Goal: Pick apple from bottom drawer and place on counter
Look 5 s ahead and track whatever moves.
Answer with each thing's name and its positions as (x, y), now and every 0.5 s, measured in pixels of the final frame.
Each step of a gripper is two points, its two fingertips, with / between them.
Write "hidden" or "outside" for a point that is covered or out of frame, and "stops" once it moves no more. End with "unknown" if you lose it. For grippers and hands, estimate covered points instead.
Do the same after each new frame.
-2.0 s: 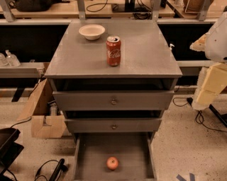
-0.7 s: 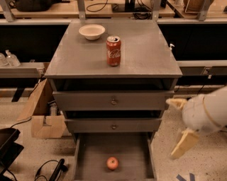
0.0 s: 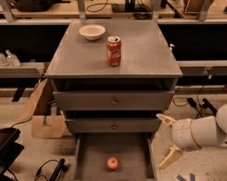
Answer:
robot gripper with yellow fingers: (156, 115)/(160, 168) (147, 119)/(146, 167) (138, 120)/(135, 162) (136, 126)/(133, 162) (134, 131)/(131, 167) (131, 133)/(128, 168) (124, 138)/(123, 169) (122, 142)/(120, 172) (118, 147)/(117, 175) (114, 151)/(113, 176) (109, 155)/(109, 171)

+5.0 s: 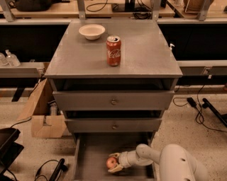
red apple: (112, 163) (112, 161) (119, 158) (130, 153) (145, 142) (144, 142) (146, 142) (150, 131) (153, 109) (157, 84) (158, 72)
robot gripper with yellow fingers: (109, 155)/(109, 171) (109, 154)/(108, 168) (116, 151)/(116, 166) (126, 145)/(128, 161) (140, 135)/(141, 150) (139, 134)/(140, 150) (140, 133)/(142, 151) (144, 122)/(144, 141) (148, 99)/(146, 118) (152, 74)/(147, 91) (154, 62)/(147, 78)

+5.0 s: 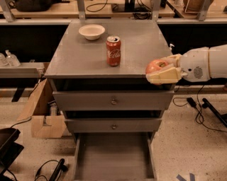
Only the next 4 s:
red apple: (158, 72) (158, 57) (157, 46) (155, 38) (153, 30) (151, 38) (150, 45) stops
robot gripper with yellow fingers: (154, 62)/(147, 78) (154, 49)/(149, 61) (153, 39)/(148, 49) (152, 31)/(146, 41) (150, 24)/(144, 32) (149, 32)/(143, 40) (147, 39)/(142, 45) stops

